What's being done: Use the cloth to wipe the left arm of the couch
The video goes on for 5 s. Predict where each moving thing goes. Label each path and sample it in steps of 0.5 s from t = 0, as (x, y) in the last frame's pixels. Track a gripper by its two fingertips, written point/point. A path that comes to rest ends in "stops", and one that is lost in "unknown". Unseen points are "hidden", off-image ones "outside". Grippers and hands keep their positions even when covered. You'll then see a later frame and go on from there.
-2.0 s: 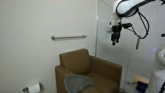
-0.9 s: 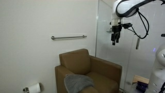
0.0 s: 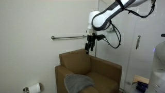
gray cloth: (78, 83) (78, 83) (78, 83) (78, 83) (78, 83) (78, 83) (78, 83) (78, 83) (78, 83) (75, 83) (70, 83)
gripper: (92, 51)/(87, 54) (91, 51)/(87, 54) (87, 55)/(83, 59) (82, 66)/(78, 71) (82, 68)/(78, 73) (84, 76)/(81, 83) (82, 77)/(78, 85) (84, 85)/(80, 92) (83, 87)/(80, 91) (80, 88)/(80, 90) (76, 82)/(76, 82)

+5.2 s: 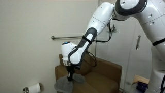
gray cloth: (68, 83) (62, 81) (59, 82) (56, 85) (58, 90) (64, 89) (68, 90) (72, 92) (80, 92) (78, 91) (71, 89)
gripper: (72, 80)/(72, 80) (65, 76)/(65, 77) (63, 77)/(63, 77) (58, 82)/(58, 82) (63, 90)/(63, 90) (69, 87)/(69, 87) (68, 91)/(68, 92) outside outside outside (75, 88)/(75, 88)

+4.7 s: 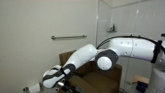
gray cloth: (77, 91) (68, 88) (62, 86) (53, 83) (46, 83) (48, 87) (58, 87) (56, 88) (57, 91) (61, 92) (70, 91)
gripper: outside (72, 86)/(72, 86) (68, 81)/(68, 81) (62, 74)/(62, 74) (50, 77)/(50, 78) (51, 85)/(51, 85) (60, 85)/(60, 85) (57, 87)/(57, 87) outside outside (74, 91)/(74, 91)

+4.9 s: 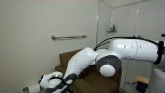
gray cloth: (70, 91) (69, 92) (68, 91) (65, 89) (64, 81) (64, 72) (72, 70) (80, 73) (83, 79) (86, 81) (90, 84)
gripper: (73, 92)/(73, 92) (74, 91)/(74, 91) (73, 89)/(73, 90) (71, 86)/(71, 87) (68, 79)/(68, 79) (69, 67)/(69, 67) (77, 63)/(77, 63) (85, 71)/(85, 72) (86, 77)/(86, 77) (88, 80)/(88, 80) (92, 84)/(92, 84)

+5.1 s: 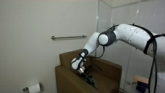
gray cloth: (91, 85) (93, 81) (88, 72) (81, 74) (81, 75) (82, 77) (86, 80) (93, 84) (91, 83) (74, 76) (67, 74)
gripper: (94, 84)/(94, 84) (96, 80)/(96, 80) (92, 66)/(91, 66) (82, 76)/(82, 76) (80, 77)/(80, 77) (81, 78)/(81, 79) (84, 82)/(84, 82) (92, 92)/(91, 92) (92, 91)/(92, 91) (75, 74)/(75, 74) (71, 70)/(71, 70)

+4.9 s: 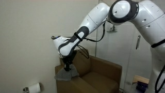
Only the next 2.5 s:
gray cloth: (67, 73) (69, 75) (71, 75) stops
gripper: (71, 70)/(71, 70) (74, 72)/(74, 73) (77, 72)/(75, 74) (78, 70)/(76, 75) (77, 69)/(74, 75) (74, 59)/(71, 64)

